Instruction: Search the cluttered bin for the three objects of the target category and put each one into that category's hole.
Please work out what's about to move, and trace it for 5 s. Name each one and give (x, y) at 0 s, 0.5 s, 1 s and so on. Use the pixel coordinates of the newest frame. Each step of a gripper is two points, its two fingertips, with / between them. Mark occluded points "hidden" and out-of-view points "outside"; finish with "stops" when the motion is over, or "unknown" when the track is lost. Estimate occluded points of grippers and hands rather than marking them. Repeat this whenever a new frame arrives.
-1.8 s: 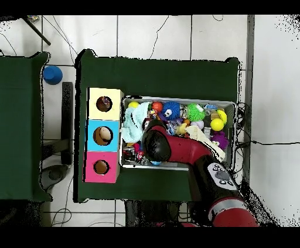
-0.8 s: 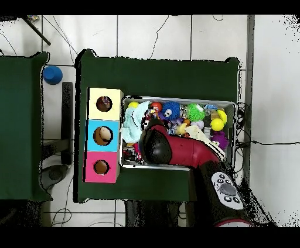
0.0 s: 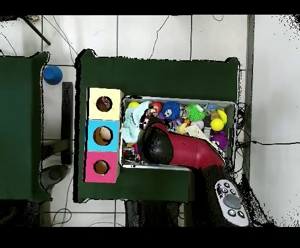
multicolored crumpled wrapper: (153, 113) (142, 113) (134, 114) (134, 114) (131, 116) (125, 119) (122, 121) (117, 125) (113, 128) (110, 129) (111, 127)
gripper: (156, 116)/(156, 116) (145, 116)/(145, 116) (139, 117)/(139, 117) (139, 118)/(139, 118) (136, 119)/(136, 119) (131, 121)/(131, 121) (127, 123)/(127, 123) (124, 127)/(124, 127) (116, 131)/(116, 131) (113, 133)/(113, 133) (116, 130)/(116, 130)

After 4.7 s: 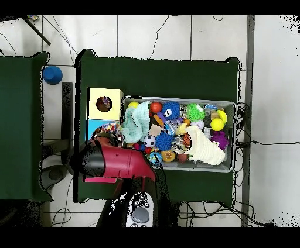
multicolored crumpled wrapper: (110, 129) (112, 125) (112, 122) (110, 117) (102, 109) (101, 108) (103, 109) (104, 110) (105, 107) (102, 102) (102, 101)
gripper: (114, 132)/(114, 132) (116, 127)/(116, 127) (116, 127)/(116, 127) (113, 120)/(113, 120) (104, 113)/(104, 113) (103, 111)/(103, 111) (105, 114)/(105, 114) (107, 114)/(107, 114) (108, 110)/(108, 110) (104, 105)/(104, 105) (103, 105)/(103, 105)

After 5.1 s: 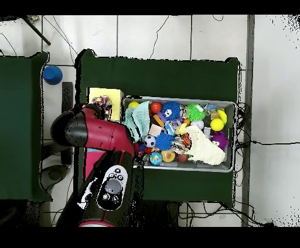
gripper: (103, 105)/(103, 105) (104, 105)/(104, 105) (105, 105)/(105, 105) (107, 105)/(107, 105) (107, 105)/(107, 105) (103, 104)/(110, 106) (103, 105)/(110, 106) (106, 103)/(106, 103) (105, 100)/(105, 100) (104, 99)/(114, 101) (106, 98)/(116, 101)

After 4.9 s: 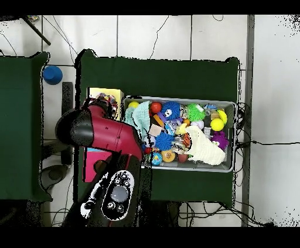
gripper: (106, 99)/(116, 101) (113, 99)/(113, 99) (113, 99)/(113, 99) (112, 100)/(112, 100) (107, 102)/(107, 102) (107, 104)/(107, 104) (107, 105)/(107, 105) (103, 105)/(113, 107) (103, 105)/(113, 107) (103, 103)/(113, 106) (101, 102)/(111, 104)

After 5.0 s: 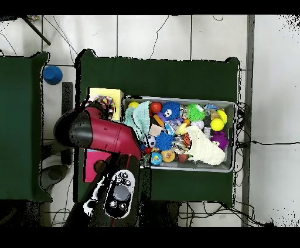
pink plastic bucket: hidden (1, 35) (2, 90) (1, 111) (1, 117) stops
gripper: (101, 102)/(111, 104) (100, 103)/(110, 106) (105, 107)/(105, 107) (104, 110)/(104, 110) (105, 108)/(105, 108) (107, 110)/(107, 110) (107, 107)/(107, 107) (108, 99)/(108, 99) stops

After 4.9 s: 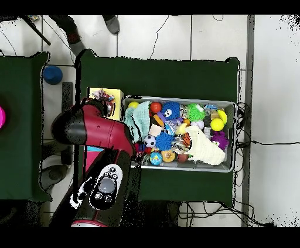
gripper: (108, 98)/(108, 98) (108, 99)/(108, 99) (108, 99)/(108, 99) (108, 104)/(108, 104) (107, 109)/(107, 109) (107, 110)/(107, 110) (107, 113)/(107, 113) (106, 133)/(106, 133) (107, 134)/(107, 134) (99, 128)/(99, 128) (94, 122)/(94, 122)

